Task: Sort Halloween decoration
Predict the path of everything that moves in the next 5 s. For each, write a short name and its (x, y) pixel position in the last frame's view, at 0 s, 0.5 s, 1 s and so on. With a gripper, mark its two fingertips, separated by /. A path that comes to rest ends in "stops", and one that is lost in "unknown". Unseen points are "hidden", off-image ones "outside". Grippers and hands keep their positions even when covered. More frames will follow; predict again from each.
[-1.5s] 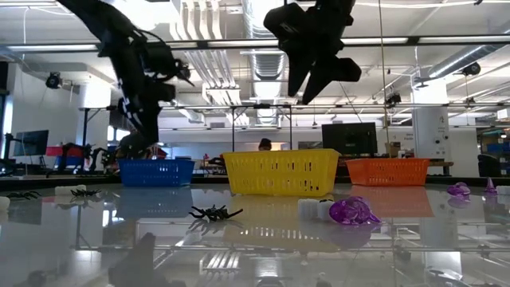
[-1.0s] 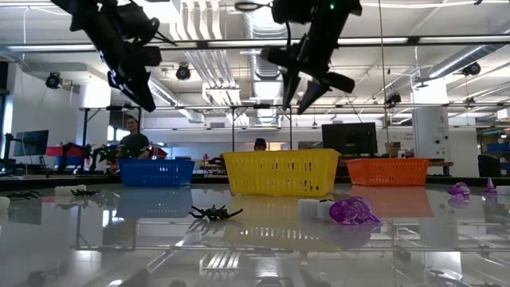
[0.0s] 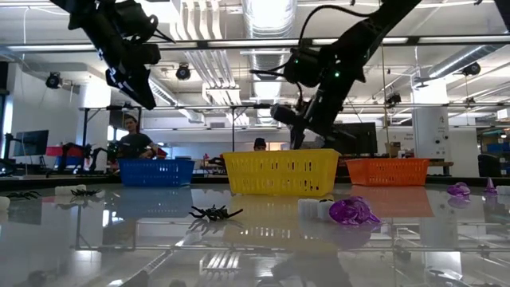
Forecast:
white plastic fangs: hidden hidden hidden hidden (335, 148) (361, 146) hidden hidden hidden hidden hidden
robot's right gripper: (289, 164)/(301, 169) (287, 181)/(298, 182) (291, 191)/(301, 192) (298, 185)/(298, 186) (326, 148)/(326, 148) (362, 142)/(362, 142) (369, 156)/(369, 156) (360, 140)/(360, 140) (353, 125)/(359, 126) (382, 96)/(393, 98) (472, 84)/(490, 86)

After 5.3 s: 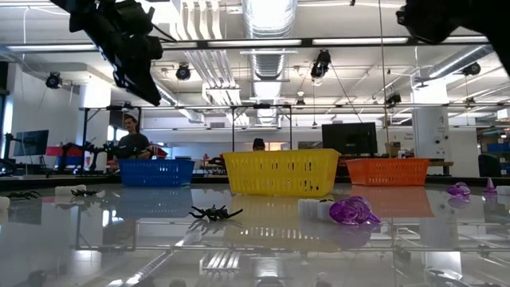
black toy spider: hidden hidden hidden hidden hidden (329, 96) (253, 82) (247, 93) (274, 111) hidden hidden
robot's left gripper: (158, 104)/(159, 100) (156, 106)/(157, 101) (151, 108)/(152, 103) (149, 109)/(150, 104) (149, 109)/(150, 104) (150, 112)/(150, 107) (162, 120)/(161, 114) (172, 124)/(170, 116) (187, 98)/(186, 91) (177, 92)/(175, 86) (170, 99)/(169, 93)
robot's right gripper: outside outside outside outside outside (355, 104)/(355, 104) (249, 86)/(249, 86) (244, 97)/(244, 97) (272, 116)/(272, 116) (280, 154)/(280, 154) (274, 147)/(284, 155)

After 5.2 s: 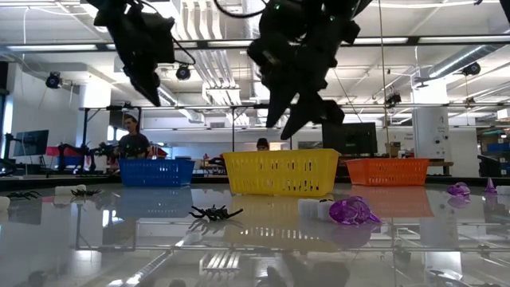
white plastic fangs: (2, 203) (2, 203) (2, 203) (2, 203) (2, 203) (2, 203) (10, 197) (50, 166) (89, 135) (128, 107) (164, 92)
robot's left gripper: (158, 105)/(157, 100) (122, 105)/(121, 97) (92, 107)/(96, 97) (54, 114)/(65, 103) outside/(7, 115) outside outside outside outside (123, 107)/(123, 107) (165, 98)/(165, 98)
robot's right gripper: (270, 128)/(282, 139) (272, 97)/(282, 108) (302, 97)/(310, 105) (310, 104)/(316, 111) (310, 105)/(316, 111) (311, 105)/(316, 111) (315, 106)/(319, 112) (318, 107)/(322, 113) (318, 106)/(321, 112) (310, 88)/(308, 98) (265, 49)/(264, 60)

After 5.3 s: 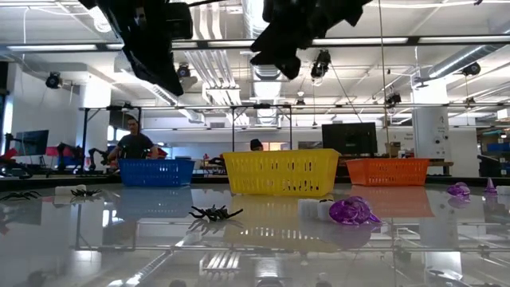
white plastic fangs: (186, 83) (189, 79) (192, 76) (197, 73) (203, 72) (207, 71) (207, 72) (216, 77) (252, 97) (288, 117) (321, 134)
robot's left gripper: (180, 92)/(180, 92) (184, 88)/(184, 88) (186, 89)/(186, 89) (195, 82)/(195, 82) (205, 79)/(205, 79) (207, 79)/(207, 79) (207, 80)/(207, 80) (203, 88)/(201, 85) (183, 103)/(181, 102) (178, 99)/(177, 99) (177, 103)/(176, 102)
robot's right gripper: (250, 52)/(250, 63) (214, 60)/(216, 73) (205, 54)/(207, 66) (205, 57)/(208, 69) (204, 61)/(208, 71) (206, 66)/(206, 66) (207, 69)/(207, 70) (210, 74)/(210, 74) (248, 118)/(248, 118) (291, 144)/(291, 144) (324, 129)/(324, 130)

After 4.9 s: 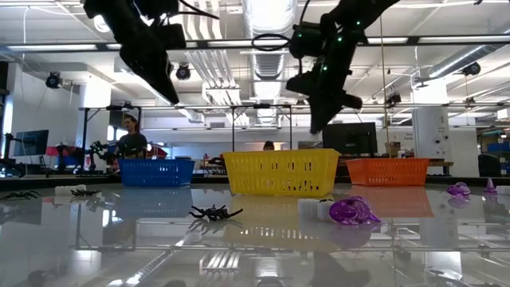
white plastic fangs: (316, 132) (342, 141) (368, 149) (388, 155) hidden hidden hidden hidden hidden hidden hidden
robot's left gripper: (177, 103)/(176, 102) (176, 104)/(176, 103) (175, 105)/(175, 105) (174, 105)/(175, 105) (172, 106)/(173, 106) (162, 111)/(162, 111) (150, 115)/(150, 116) stops
robot's right gripper: (315, 134)/(315, 134) (357, 124)/(357, 124) (376, 145)/(376, 145) (384, 153)/(384, 153) (380, 151)/(384, 151) (361, 140)/(367, 142) (369, 122)/(375, 125) (404, 114)/(409, 115) (490, 105)/(496, 104) outside (492, 167)/(505, 166)

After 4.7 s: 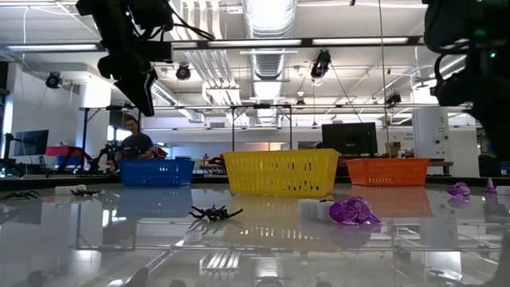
purple miniature witch hat: (490, 186) (490, 186) (490, 186) (490, 186) (485, 183) (460, 165) (378, 131) (316, 125) (269, 137) (229, 139) (194, 142)
robot's left gripper: (151, 115)/(149, 115) (151, 115)/(149, 115) (151, 115)/(149, 115) (152, 115)/(149, 115) (151, 116)/(148, 116) (150, 116)/(147, 116) (145, 114)/(142, 114) (142, 111)/(141, 112) (128, 107)/(128, 107) (125, 97)/(126, 98) (124, 97)/(125, 97)
robot's right gripper: outside (489, 169)/(503, 168) (492, 180)/(507, 178) (500, 186)/(505, 185) (495, 184)/(495, 184) (461, 163)/(461, 163) (375, 131)/(375, 131) (315, 125)/(315, 125) (268, 137)/(268, 137) (228, 136)/(228, 136) (194, 139)/(194, 139)

